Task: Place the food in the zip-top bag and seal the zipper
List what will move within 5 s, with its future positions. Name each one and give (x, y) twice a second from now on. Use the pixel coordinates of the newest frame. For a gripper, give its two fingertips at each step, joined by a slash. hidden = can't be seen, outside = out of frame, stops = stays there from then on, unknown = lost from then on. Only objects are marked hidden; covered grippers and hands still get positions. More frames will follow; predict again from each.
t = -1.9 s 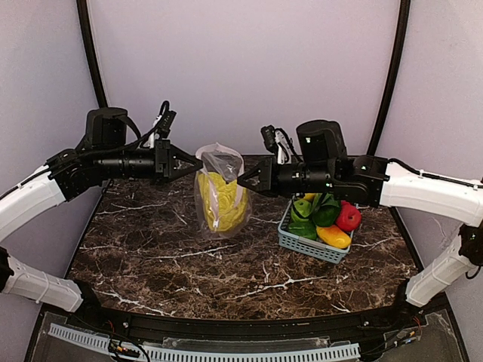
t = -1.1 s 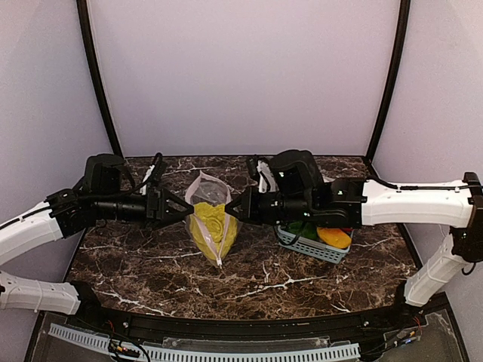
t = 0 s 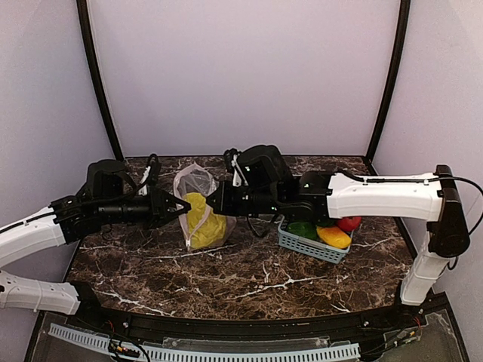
clear zip-top bag: (202, 209) (208, 204) (203, 183) (194, 216) (191, 219) (190, 225) stops
yellow napa cabbage: (204, 221) (210, 217) (204, 200) (193, 232) (192, 230) (194, 233) stops
left gripper: (190, 205)/(190, 208) (193, 200)/(193, 203) (191, 153)/(191, 156) (190, 187)/(190, 190) (183, 192)/(183, 195) (176, 203)/(176, 206) stops
right gripper: (206, 199)/(206, 201) (225, 202)/(225, 204) (225, 163)/(225, 166) (249, 194)/(249, 199) (284, 182)/(284, 190) (321, 192)/(325, 205) (341, 203)/(347, 216) (339, 205)/(345, 218) (339, 205)/(344, 218) (338, 204)/(344, 217) (342, 199)/(347, 210)

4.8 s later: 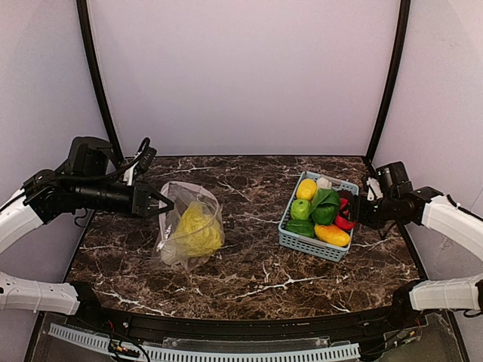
clear zip-top bag: (189, 226) (189, 228) (192, 231) (197, 236) (196, 243) (194, 245) (192, 244) (189, 246) (194, 245) stops
yellow napa cabbage: (194, 234) (195, 235) (197, 238) (199, 243) (197, 250) (194, 252) (192, 253) (190, 253) (198, 251) stops
red apple: (345, 217) (355, 197) (340, 183) (280, 202) (220, 240) (202, 246) (189, 244) (183, 247) (187, 258) (188, 262) (187, 264)
left gripper: (174, 204)/(174, 207) (174, 207)/(174, 210) (180, 210)/(180, 213) (191, 217)/(191, 220) (200, 224)/(200, 228) (201, 225)/(201, 228) (202, 220)/(201, 223) (201, 220)/(200, 223) (197, 220)/(196, 223) (195, 221)/(195, 224) (193, 223)/(193, 226)
right gripper: (338, 204)/(343, 216) (349, 189)/(354, 197) (338, 177)/(340, 183) (281, 192)/(281, 203) (221, 230)/(217, 242) (199, 237)/(193, 250) (190, 235)/(186, 247) (185, 238)/(182, 252) (204, 221)/(202, 232) (228, 222)/(226, 230) (225, 216)/(225, 224)

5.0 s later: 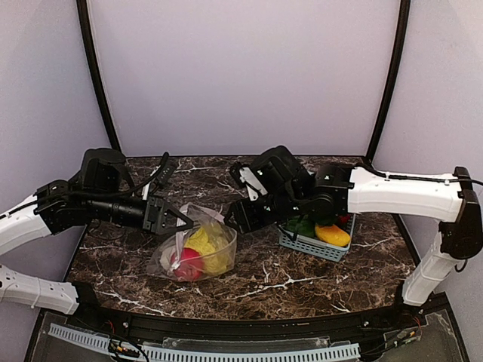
clear zip-top bag: (196, 245) (195, 246) (194, 248) (201, 224) (210, 217) (215, 222) (218, 218) (218, 216) (214, 215) stops
yellow napa cabbage: (201, 251) (199, 252) (199, 253) (203, 234) (215, 228) (219, 229) (220, 230) (219, 230) (216, 231) stops
red apple: (186, 264) (186, 264) (186, 266) (200, 256) (216, 254) (218, 255) (223, 251) (225, 248) stops
left gripper: (193, 223)/(192, 226) (192, 223)/(191, 226) (192, 227)/(192, 230) (187, 211)/(186, 214) (184, 208)/(184, 211) (192, 206)/(192, 209) (200, 200)/(200, 203) (201, 197)/(201, 200) (196, 197)/(196, 200) (193, 199)/(193, 203) (190, 202)/(190, 205)
right gripper: (225, 216)/(225, 223) (217, 213)/(217, 220) (221, 225)/(221, 228) (221, 180)/(221, 183) (226, 168)/(226, 170) (251, 175)/(251, 179) (292, 167)/(293, 174) (317, 179)/(319, 188) (327, 208)/(332, 218) (330, 222)/(333, 234) (326, 222)/(326, 235)

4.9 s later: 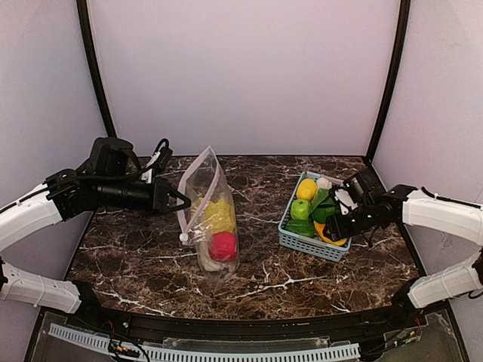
clear zip-top bag: (211, 215) (210, 216) (212, 215) (212, 216) (211, 216) (212, 218) (212, 224) (210, 228) (207, 233) (201, 241) (199, 246)
yellow napa cabbage: (214, 231) (214, 231) (216, 231) (216, 231) (215, 232) (216, 233) (214, 236) (209, 240) (203, 244) (194, 252) (195, 258)
red apple: (223, 246) (221, 246) (223, 247) (222, 248) (220, 251) (220, 253) (218, 256) (217, 258) (212, 263) (205, 270) (206, 274)
orange-yellow mango: (331, 232) (329, 230) (337, 219) (340, 201) (313, 188) (243, 180) (207, 165) (216, 187) (220, 210) (216, 226) (205, 227)
right gripper: (326, 222)/(327, 236) (325, 222)/(324, 233) (331, 212)/(330, 220) (335, 194)/(333, 200) (309, 182)/(306, 187) (239, 175)/(234, 180) (203, 162)/(198, 166) (212, 184)/(207, 189) (215, 205)/(211, 212) (211, 218)/(206, 227) (202, 214)/(199, 223)

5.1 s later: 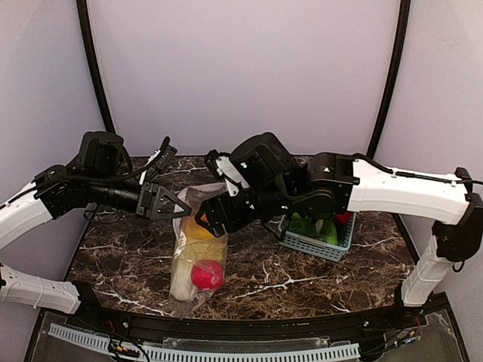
clear zip-top bag: (198, 247) (198, 245) (198, 245) (201, 238) (203, 232) (201, 233) (199, 233) (197, 232) (195, 232) stops
yellow napa cabbage: (195, 259) (195, 259) (195, 259) (198, 249) (200, 241) (198, 241) (195, 240) (193, 240) stops
red apple: (207, 275) (207, 275) (207, 275) (196, 272) (188, 270) stops
orange-yellow mango: (203, 227) (204, 226) (202, 226) (198, 236) (195, 246) (198, 253) stops
left gripper: (191, 210)/(190, 213) (189, 210)/(188, 213) (187, 212)/(186, 215) (190, 204)/(190, 207) (192, 197)/(192, 200) (187, 197)/(187, 200) (185, 198)/(184, 201) (183, 199)/(182, 202) (180, 198)/(180, 201) (176, 198)/(176, 201) (175, 198)/(175, 201)
right gripper: (200, 213)/(197, 222) (224, 189)/(224, 197) (223, 198)/(223, 204) (230, 200)/(230, 205) (235, 202)/(235, 205) (227, 201)/(227, 204) (222, 200)/(222, 203) (239, 196)/(239, 200) (280, 190)/(279, 197) (284, 199)/(287, 209) (291, 200)/(302, 205)

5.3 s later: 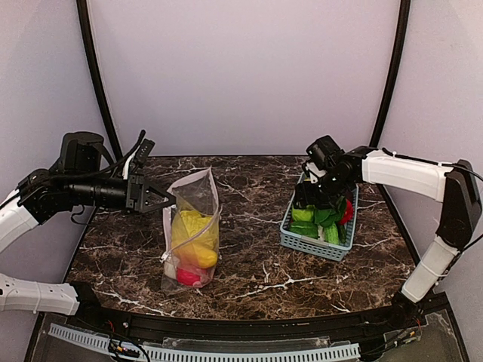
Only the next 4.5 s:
green apple: (303, 212) (303, 210) (303, 209) (308, 188) (291, 177) (232, 180) (196, 197) (197, 210) (199, 223) (198, 222)
right gripper: (294, 205)/(308, 209) (295, 204)/(306, 210) (296, 202)/(303, 210) (304, 183)/(305, 190) (291, 173)/(289, 181) (235, 177)/(233, 187) (199, 192)/(194, 204) (200, 202)/(198, 214) (202, 211)/(201, 223) (210, 183)/(209, 191)

